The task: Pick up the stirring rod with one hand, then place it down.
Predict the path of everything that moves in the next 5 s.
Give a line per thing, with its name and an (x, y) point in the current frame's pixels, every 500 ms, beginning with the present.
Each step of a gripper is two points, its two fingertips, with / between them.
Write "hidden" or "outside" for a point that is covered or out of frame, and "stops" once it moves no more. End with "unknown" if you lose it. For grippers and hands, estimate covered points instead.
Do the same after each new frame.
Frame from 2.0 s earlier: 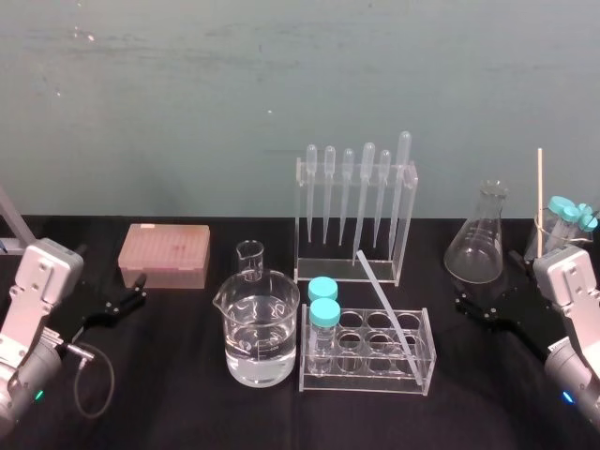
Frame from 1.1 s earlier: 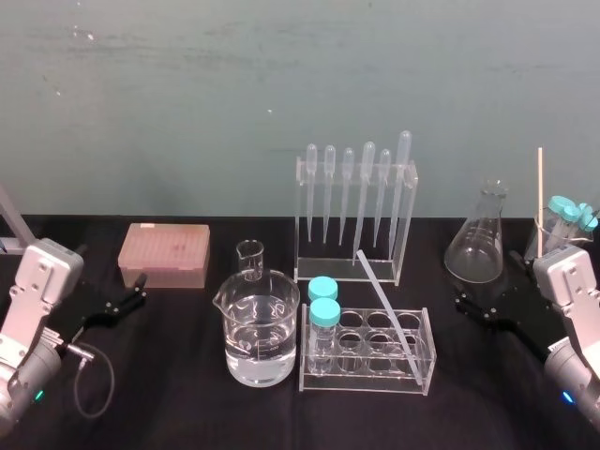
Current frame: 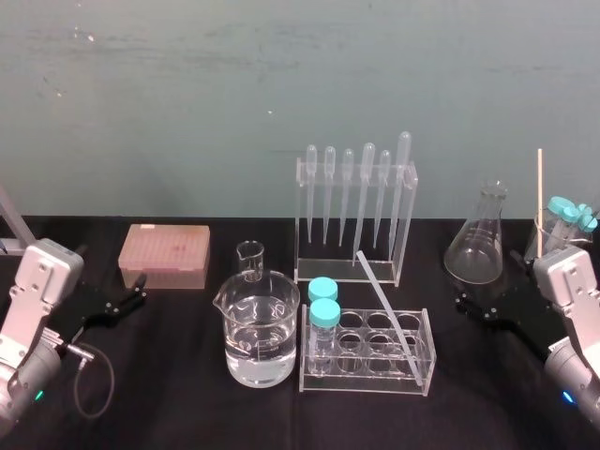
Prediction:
translucent white stirring rod: (390, 317) (390, 317) (390, 317) (390, 317) (390, 317) (390, 317) (390, 317) (393, 307) (414, 253) (441, 216) (442, 219)
robot's right gripper: (456, 280)/(507, 254) (429, 221)/(484, 188) (355, 260)/(395, 225) (343, 295)/(381, 262) (343, 295)/(382, 262) (348, 289)/(376, 265) (359, 281)/(369, 273) (364, 278)/(368, 275) (405, 187)/(409, 183) (433, 183)/(437, 180) (432, 181)/(437, 177)

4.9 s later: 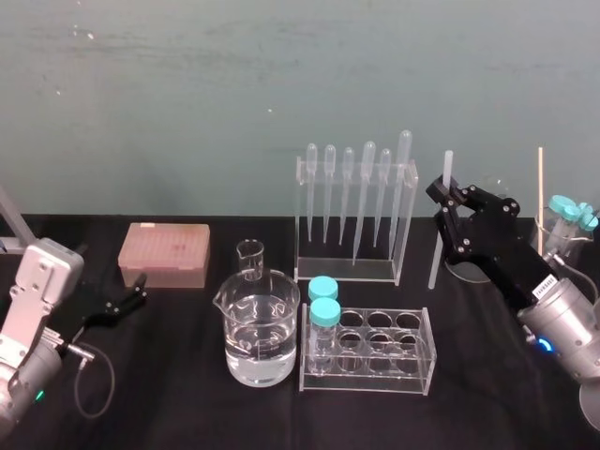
translucent white stirring rod: (442, 219) (442, 218) (442, 218) (442, 218) (442, 218) (442, 218) (442, 218) (438, 225) (423, 255) (407, 286) (394, 311)
robot's right gripper: (433, 181)/(437, 178) (432, 180)/(437, 177) (432, 179)/(437, 176) (432, 179)/(437, 176) (432, 179)/(437, 176) (432, 179)/(437, 176) (432, 179)/(437, 176) (432, 179)/(437, 176) (408, 217)/(412, 213) (385, 253)/(388, 249) (371, 278)/(374, 273)

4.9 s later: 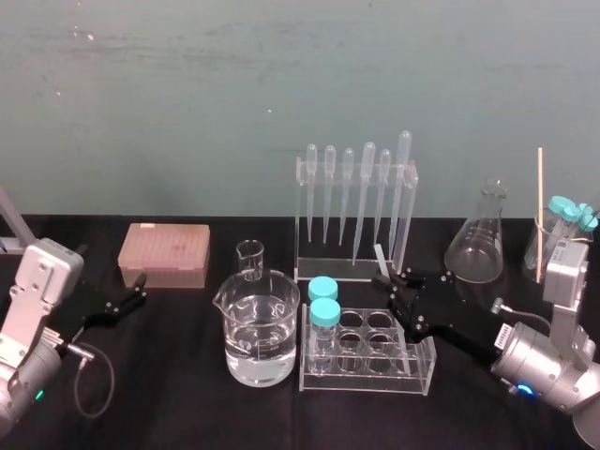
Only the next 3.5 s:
robot's right gripper: (373, 275)/(375, 271) (370, 283)/(373, 279) (370, 283)/(373, 279) (359, 291)/(376, 267) (354, 297)/(383, 256) (407, 216)/(452, 180) (453, 281)/(500, 259) (453, 281)/(499, 259)

